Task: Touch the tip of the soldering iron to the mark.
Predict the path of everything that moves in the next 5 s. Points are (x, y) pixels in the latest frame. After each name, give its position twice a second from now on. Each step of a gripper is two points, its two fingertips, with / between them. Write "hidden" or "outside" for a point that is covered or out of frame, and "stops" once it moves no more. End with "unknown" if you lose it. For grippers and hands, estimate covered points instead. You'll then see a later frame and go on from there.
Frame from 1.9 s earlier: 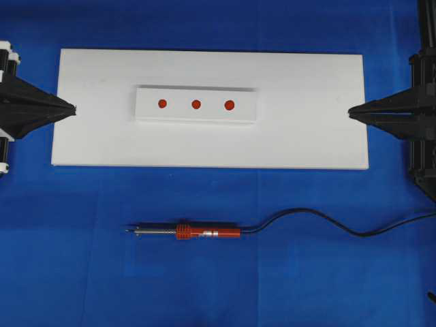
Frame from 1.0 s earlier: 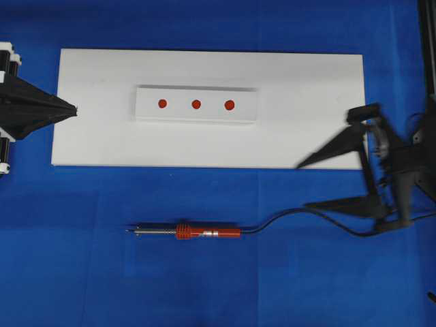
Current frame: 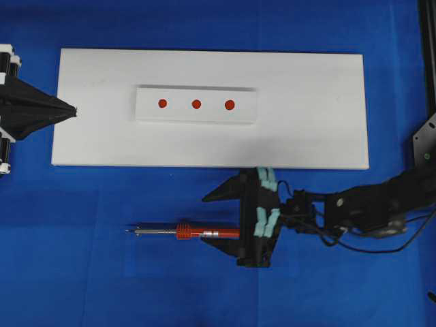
red soldering iron: (191, 232) (191, 232) (195, 228) (199, 224) (203, 220) (209, 162) (215, 102) (224, 87) (234, 89) stops
robot's right gripper: (204, 244)/(210, 200) (197, 250)/(204, 212) (200, 235)/(200, 229) (204, 237)/(205, 231) (218, 227)/(218, 220) (219, 182)/(220, 175) (228, 105)/(229, 99) (234, 90)/(235, 84) (251, 97)/(251, 91) stops

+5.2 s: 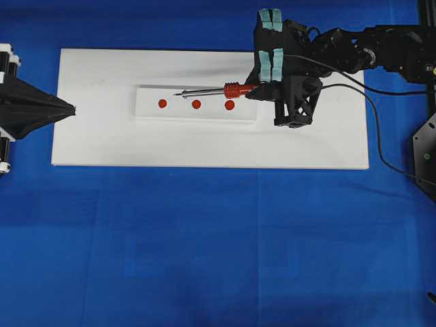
red soldering iron: (237, 90) (226, 93) (223, 96) (220, 98) (220, 98) (220, 99) (221, 95) (223, 82) (233, 81) (249, 84) (263, 88)
robot's right gripper: (251, 96)/(251, 90) (238, 99)/(238, 94) (230, 102)/(231, 97) (231, 104)/(232, 98) (231, 104)/(232, 99) (231, 104)/(232, 99) (231, 101)/(232, 95) (234, 85)/(234, 79) (242, 83)/(243, 77) (275, 96)/(276, 90) (277, 94)/(277, 88)

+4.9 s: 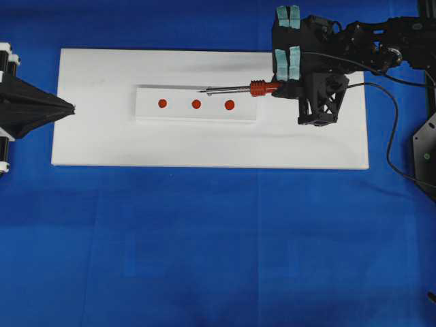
red soldering iron: (263, 88) (263, 88) (263, 88) (261, 90) (258, 94) (255, 98) (255, 99) (255, 99) (256, 100) (257, 83) (260, 77)
robot's right gripper: (277, 95)/(277, 89) (276, 94)/(277, 88) (276, 94)/(277, 88) (275, 95)/(276, 90) (267, 102)/(268, 97) (266, 105)/(267, 99) (267, 106)/(267, 100) (267, 106)/(268, 101) (268, 106)/(269, 101) (271, 89)/(271, 83) (273, 84)/(273, 78)

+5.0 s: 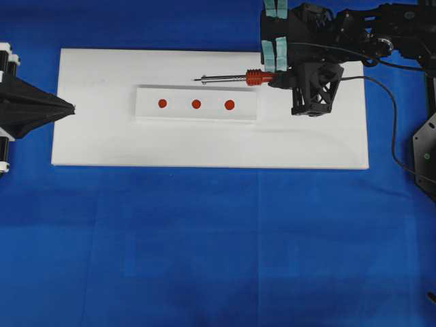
red soldering iron: (260, 77) (273, 80) (287, 83) (300, 86) (300, 87) (298, 90) (291, 99) (290, 103) (290, 104) (290, 104) (292, 98)
robot's right gripper: (273, 84)/(274, 78) (292, 90)/(292, 84) (314, 95)/(314, 89) (314, 94)/(315, 89) (314, 94)/(315, 88) (312, 97)/(313, 91) (302, 107)/(303, 101) stops

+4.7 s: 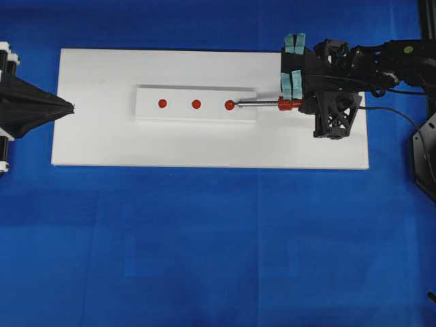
red soldering iron: (290, 104) (294, 93) (298, 83) (296, 96) (296, 157) (289, 191) (239, 202) (204, 206) (194, 218) (190, 231) (191, 232)
robot's right gripper: (303, 111)/(303, 105) (305, 103)/(306, 98) (312, 91)/(313, 85) (310, 104)/(311, 98) (310, 165)/(311, 159) (309, 201)/(311, 195) (259, 209)/(261, 202) (213, 210)/(215, 203) (206, 222)/(207, 216) (200, 236)/(201, 230) (200, 238)/(201, 230)

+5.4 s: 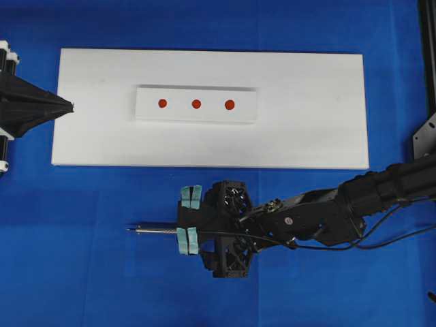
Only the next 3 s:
robot's right gripper: (201, 252)/(208, 210) (213, 247)/(222, 198) (214, 212)/(224, 165) (217, 133)/(232, 89) (255, 125)/(269, 79) (328, 115)/(339, 66) (359, 126)/(367, 80)

